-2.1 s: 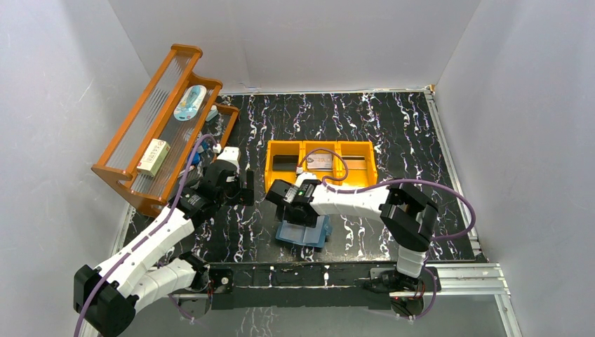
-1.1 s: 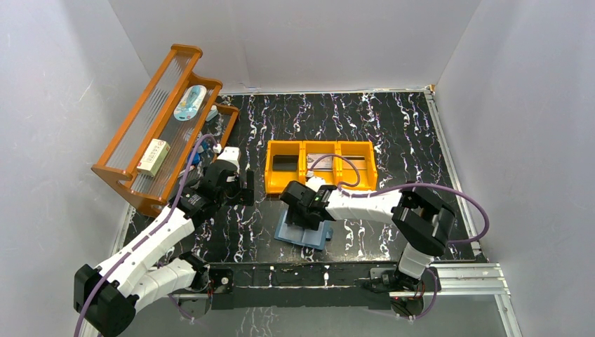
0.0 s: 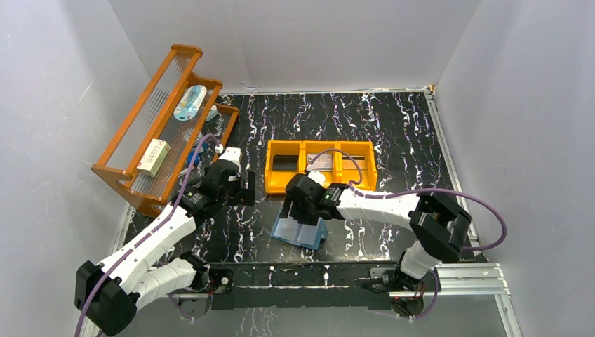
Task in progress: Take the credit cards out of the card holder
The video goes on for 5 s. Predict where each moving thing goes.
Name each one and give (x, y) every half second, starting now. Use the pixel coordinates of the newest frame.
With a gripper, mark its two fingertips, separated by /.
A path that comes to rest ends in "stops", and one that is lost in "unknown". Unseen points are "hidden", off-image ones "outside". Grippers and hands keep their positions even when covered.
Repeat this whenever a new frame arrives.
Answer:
left gripper: (251, 204)/(251, 173) (251, 204)/(251, 173) (251, 204)/(251, 173) (251, 204)/(251, 173) (251, 204)/(251, 173) (260, 207)/(259, 178) (274, 216)/(271, 195) (283, 227)/(278, 214) stops

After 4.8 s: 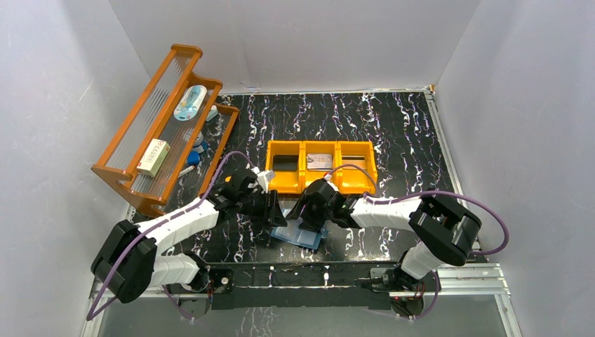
blue card holder: (298, 229) (298, 229) (299, 230) (299, 230) (299, 230) (299, 230) (299, 230) (299, 230) (310, 233) (315, 234) (317, 234)
silver card with black stripe: (288, 228) (288, 228) (289, 229) (290, 229) (290, 229) (290, 229) (290, 229) (290, 229) (302, 228) (309, 229) (314, 229)
left gripper: (285, 226)/(282, 216) (287, 228)/(283, 219) (288, 231)/(285, 221) (290, 233)/(287, 223) (291, 231)/(288, 222) (292, 228)/(288, 219) (294, 232)/(290, 222) (292, 233)/(289, 224) (298, 233)/(296, 224) (312, 234)/(310, 224) (321, 244)/(320, 231)
right gripper: (287, 219)/(304, 229) (287, 219)/(304, 229) (287, 218)/(304, 229) (288, 218)/(303, 229) (289, 218)/(303, 229) (289, 218)/(303, 229) (289, 218)/(303, 229) (289, 217)/(303, 229) (298, 214)/(315, 228) (312, 215)/(330, 232) (325, 215)/(342, 234)

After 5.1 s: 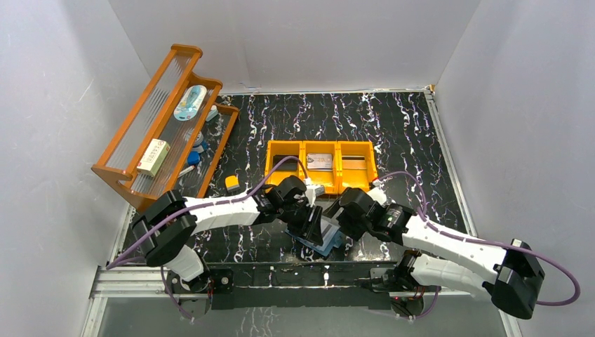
blue card holder: (317, 234) (316, 233) (310, 233) (303, 233) (297, 234) stops
silver card with black stripe: (315, 229) (313, 228) (309, 229) (304, 231) (299, 232) (297, 232) stops
left gripper: (322, 245)/(321, 232) (305, 232)/(304, 223) (300, 230)/(298, 221) (295, 228)/(293, 220) (291, 226)/(288, 219) (293, 227)/(294, 221) (295, 231)/(297, 226) (293, 235)/(293, 229) (289, 235)/(289, 229) stops
right gripper: (326, 215)/(343, 234) (325, 230)/(338, 244) (317, 227)/(330, 238) (309, 223)/(322, 231) (301, 220)/(314, 226) (302, 226)/(312, 232) stops

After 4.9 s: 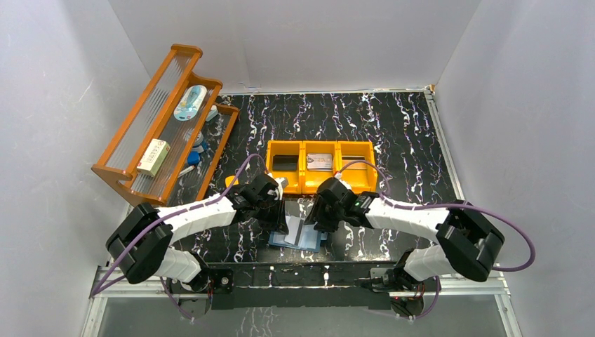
silver card with black stripe: (293, 231) (292, 230) (293, 230) (292, 228) (285, 221) (272, 214) (265, 210) (270, 204) (278, 196) (283, 194) (284, 194)
left gripper: (287, 234)/(287, 228) (289, 234)/(289, 229) (292, 237)/(292, 233) (291, 236)/(291, 232) (285, 227)/(285, 224) (273, 222)/(273, 219) (266, 220)/(266, 216) (270, 212)/(270, 209) (276, 204)/(276, 202) (280, 203)/(280, 200) (281, 202)/(281, 200)
right gripper: (305, 223)/(315, 230) (297, 228)/(306, 233) (298, 229)/(308, 233) (303, 227)/(313, 233) (302, 224)/(313, 230) (294, 224)/(304, 228) (290, 226)/(301, 230) (296, 214)/(308, 220) (298, 196)/(307, 203) (295, 191)/(299, 198) (289, 194)/(292, 199)

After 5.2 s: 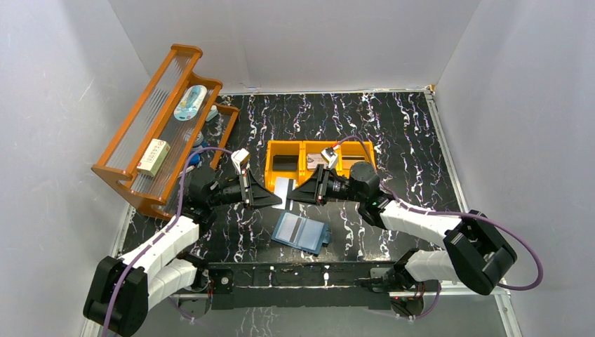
silver card with black stripe: (284, 194) (284, 194) (289, 194) (302, 190) (315, 177) (320, 163) (317, 162) hidden (318, 164) hidden hidden
left gripper: (282, 202)/(282, 199) (282, 202)/(282, 199) (277, 201)/(278, 195) (263, 198)/(265, 190) (249, 204)/(252, 192) (242, 207)/(245, 193) stops
right gripper: (287, 195)/(290, 199) (285, 195)/(287, 198) (291, 196)/(292, 198) (304, 193)/(306, 195) (315, 180)/(317, 183) (319, 166)/(322, 169) (313, 164)/(316, 166) stops

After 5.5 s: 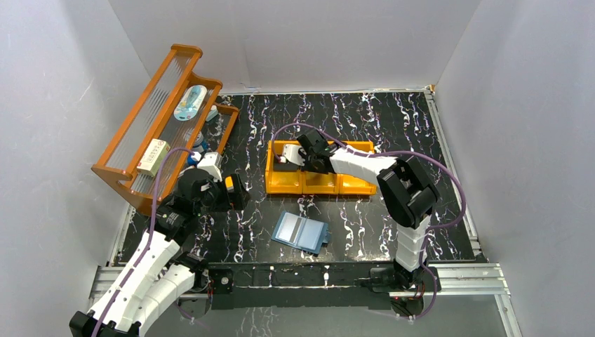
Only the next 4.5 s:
left gripper: (244, 208)/(249, 195) (246, 208)/(251, 197) (248, 209)/(254, 198) (251, 210)/(258, 199) (260, 211)/(262, 201) (270, 212)/(266, 202) (282, 228)/(281, 218) (288, 235)/(288, 227) (288, 236)/(288, 230) (290, 231)/(289, 226)
right gripper: (310, 162)/(314, 166) (301, 158)/(314, 173) (296, 205)/(310, 209) (289, 221)/(302, 228) (293, 226)/(303, 231) (296, 231)/(305, 235) stops

